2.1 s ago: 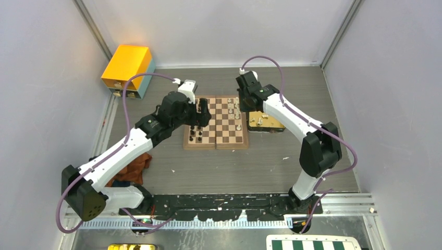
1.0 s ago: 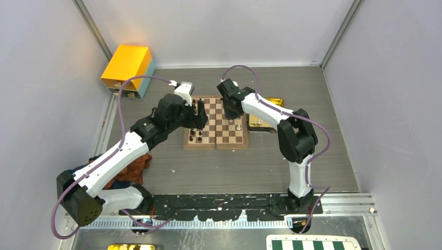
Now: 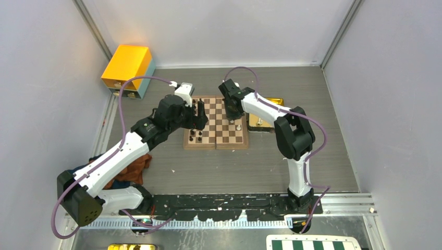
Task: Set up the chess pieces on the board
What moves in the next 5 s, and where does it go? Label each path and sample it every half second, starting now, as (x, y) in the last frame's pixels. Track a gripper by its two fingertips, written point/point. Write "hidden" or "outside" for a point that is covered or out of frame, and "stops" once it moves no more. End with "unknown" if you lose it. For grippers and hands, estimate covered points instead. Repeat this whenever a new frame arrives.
right gripper: (229, 120)/(233, 120) (229, 120)/(233, 120) (229, 121)/(234, 120) (233, 109)/(237, 109) (257, 114)/(263, 114) (258, 119)/(264, 119) (258, 121)/(264, 121) (259, 121)/(263, 121) (260, 119)/(264, 119) stops

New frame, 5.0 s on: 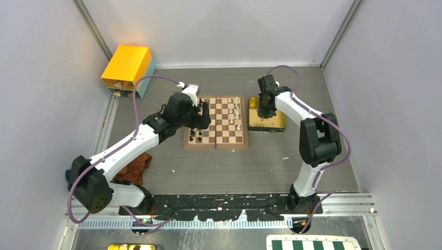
white chess piece: (262, 119) hidden hidden (235, 131) (228, 135) stops
left gripper: (208, 116)/(206, 128) (207, 116)/(205, 128) (205, 117)/(202, 129) (203, 120)/(201, 131) (202, 122)/(200, 133) stops
right gripper: (261, 117)/(265, 117) (249, 121)/(253, 120) (241, 124)/(246, 123) (233, 130)/(237, 129) (226, 134)/(230, 133) (225, 133)/(229, 133) stops

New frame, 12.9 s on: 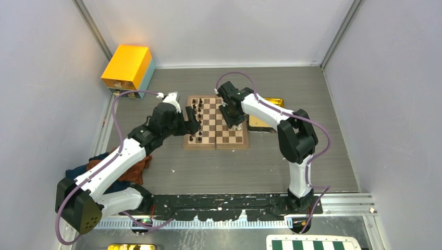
white chess piece: (234, 127) (234, 128) (234, 128) (230, 124) (223, 119) (215, 112) hidden hidden hidden hidden hidden
left gripper: (198, 122)/(196, 133) (198, 122)/(196, 133) (199, 123)/(197, 133) (204, 122)/(202, 131) (212, 121)/(209, 127) (217, 120)/(214, 123) (219, 117)/(216, 120) (220, 116)/(217, 119) (218, 116)/(216, 119) stops
right gripper: (230, 128)/(237, 125) (229, 128)/(236, 125) (230, 127)/(235, 125) (226, 122)/(231, 121) (219, 116)/(224, 116) (212, 108)/(216, 109) (209, 108)/(213, 110) (210, 110)/(213, 113) stops

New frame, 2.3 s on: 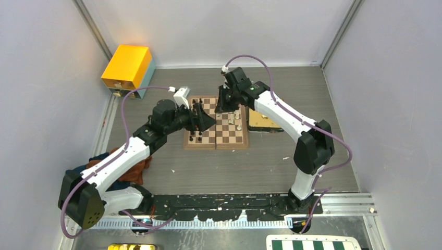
white chess piece: (219, 115) (211, 108) hidden hidden hidden hidden hidden hidden hidden hidden hidden
left gripper: (216, 121)/(213, 124) (219, 118)/(216, 122) (220, 115)/(217, 119) (219, 116)/(217, 119) (217, 117)/(215, 119) (217, 117)/(214, 120) (214, 117)/(212, 120) (212, 119)/(211, 122) (210, 122)/(208, 124) (207, 125)/(205, 127) (205, 130)/(203, 132)
right gripper: (215, 113)/(220, 113) (209, 105)/(212, 107) (210, 110)/(213, 113) (209, 110)/(213, 113) (209, 111)/(212, 113) (208, 111)/(211, 113) (206, 112)/(210, 114) (204, 113)/(208, 116) (204, 114)/(207, 117) (207, 114)/(210, 117) (210, 116)/(213, 119)

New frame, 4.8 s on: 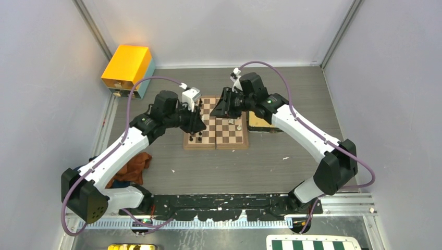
left gripper: (206, 127)/(204, 129) (204, 135)/(202, 137) (207, 144)/(203, 146) (208, 145)/(205, 148) (209, 144)/(205, 147) (209, 144)/(206, 147) (211, 145)/(207, 148) (211, 145)/(207, 148) (214, 141)/(208, 148) (216, 138)/(210, 148) (211, 128)/(207, 142)
right gripper: (210, 114)/(213, 117) (211, 120)/(214, 123) (211, 122)/(215, 125) (215, 127)/(219, 130) (215, 132)/(218, 136) (213, 135)/(217, 138) (213, 135)/(217, 138) (213, 135)/(217, 138) (213, 135)/(217, 138) (214, 134)/(218, 137) (220, 126)/(223, 127)

